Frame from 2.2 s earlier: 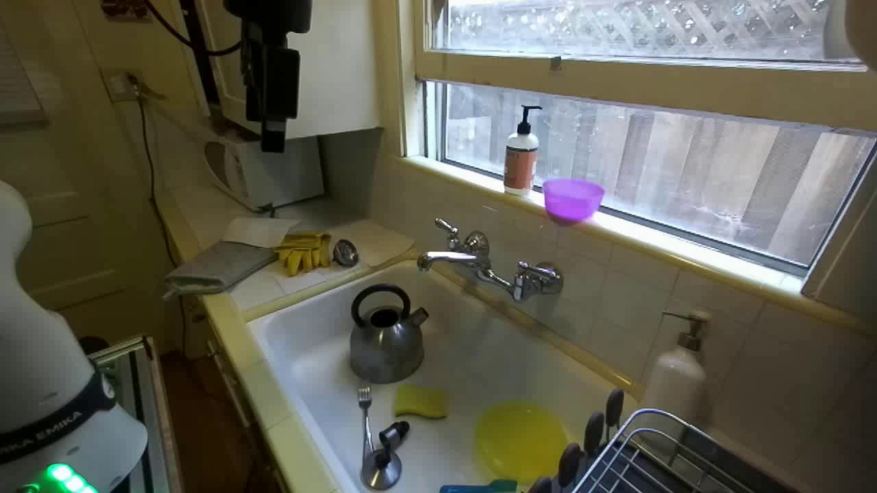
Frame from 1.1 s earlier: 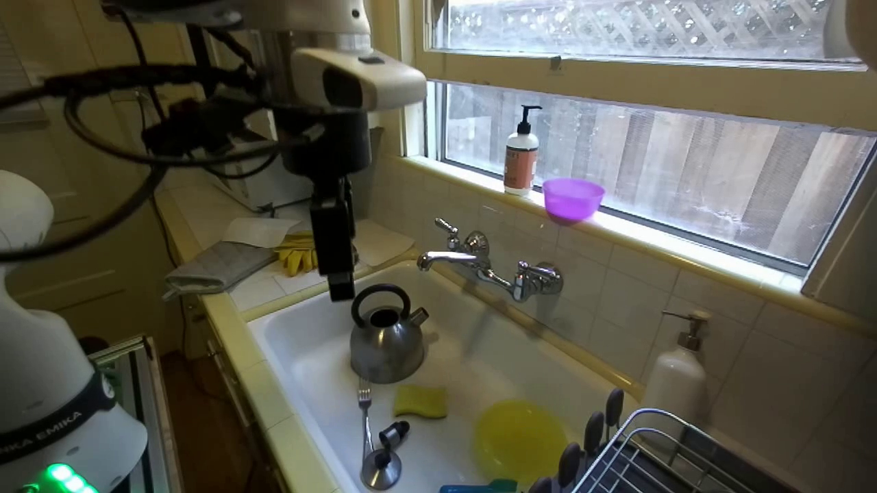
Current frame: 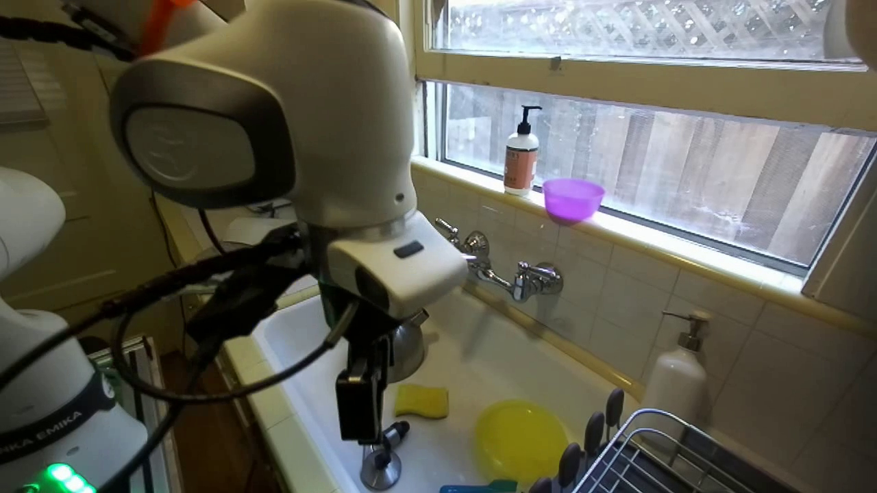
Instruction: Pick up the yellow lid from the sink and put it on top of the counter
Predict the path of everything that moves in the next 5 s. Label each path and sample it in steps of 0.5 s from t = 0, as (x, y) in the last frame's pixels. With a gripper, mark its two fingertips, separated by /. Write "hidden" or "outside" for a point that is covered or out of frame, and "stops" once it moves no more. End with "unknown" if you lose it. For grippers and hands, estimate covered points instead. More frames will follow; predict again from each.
gripper: (372, 440)/(384, 369) outside/(440, 428) outside/(461, 437) outside/(461, 436) (500, 447)/(487, 397) (497, 458)/(484, 409) (496, 462)/(486, 413) (487, 481)/(483, 434) (485, 489)/(485, 445) (496, 486)/(498, 459) (507, 478)/(508, 469)

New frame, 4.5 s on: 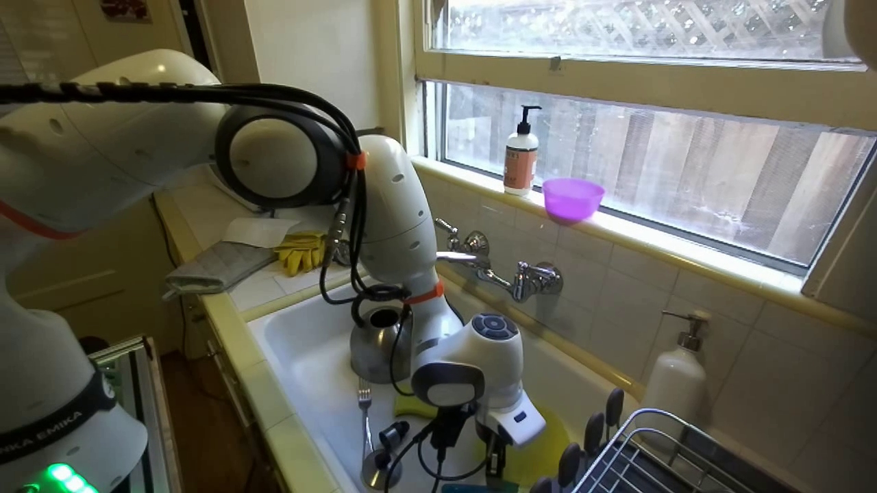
yellow plastic lid: (522, 442) (521, 442) (520, 441) (516, 435) (507, 415) (501, 400) (504, 403) (508, 405) (512, 409) (516, 415) (528, 407)
gripper: (495, 487)/(497, 458) (506, 479)/(507, 469) (514, 474)/(514, 471) (506, 462)/(506, 460) (494, 438)/(494, 435) (484, 426)/(485, 424) (476, 422)/(477, 420) (477, 421)/(478, 418) (473, 421)/(474, 419) (478, 440)/(479, 438) (488, 435)/(489, 432)

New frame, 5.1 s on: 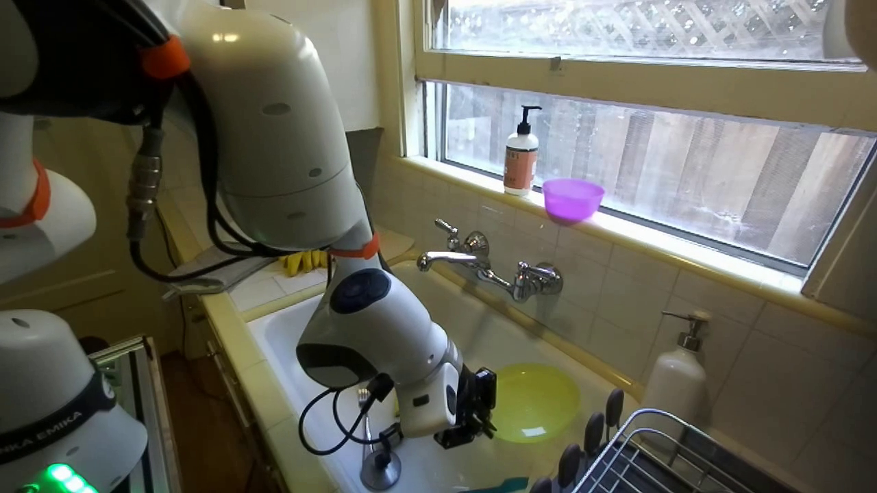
yellow plastic lid: (530, 403) (527, 400) (522, 398) (515, 396) (519, 403) (523, 419) (526, 433) (532, 448) (538, 459) (545, 461) (555, 468)
gripper: (488, 432)/(490, 429) (482, 430)/(483, 427) (474, 430)/(475, 428) (469, 433)/(470, 430) (473, 433)/(475, 430) (472, 446)/(475, 444) (474, 458)/(476, 456) (474, 476)/(477, 473) (483, 492)/(485, 490) (486, 488)/(488, 486) outside

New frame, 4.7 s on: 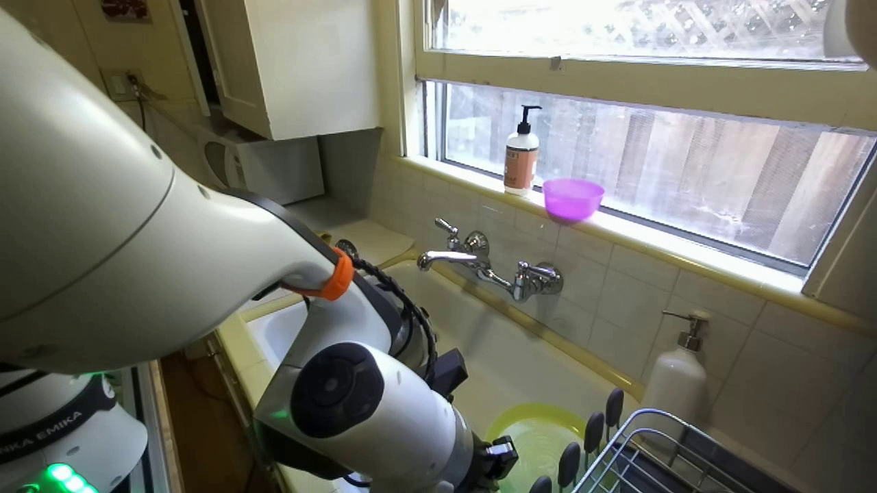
yellow plastic lid: (547, 461) (559, 472) (571, 482) (573, 483) (571, 482) (569, 481) (569, 481) (569, 481) (569, 481) (572, 484) (575, 489)
gripper: (488, 486)/(491, 485) outside outside outside outside/(542, 485) (501, 492)/(550, 451) (497, 470)/(538, 424) (488, 452)/(522, 407) (507, 435)/(520, 417) (516, 443)/(516, 443) (517, 459)/(517, 458)

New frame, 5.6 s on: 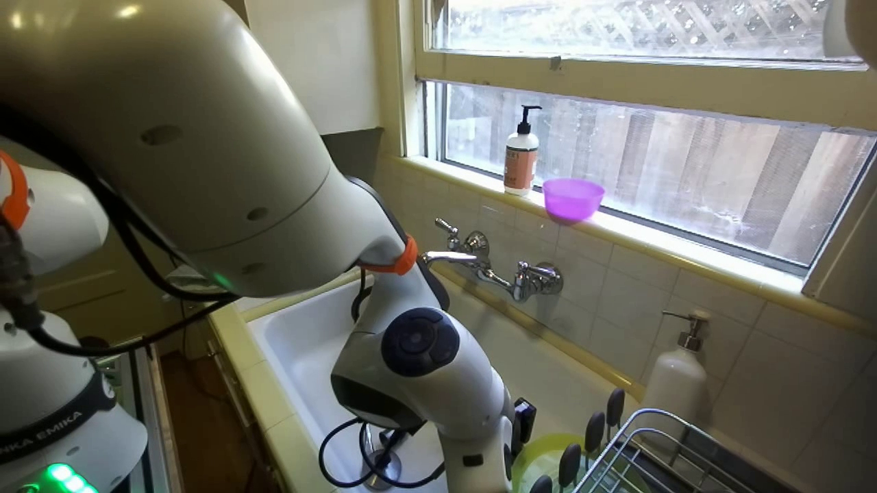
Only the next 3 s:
gripper: (516, 461)/(517, 461) (513, 467)/(514, 466) (514, 462)/(515, 460) (506, 447)/(524, 417) (482, 433)/(505, 383) (469, 431)/(486, 378) (496, 457)/(495, 400)

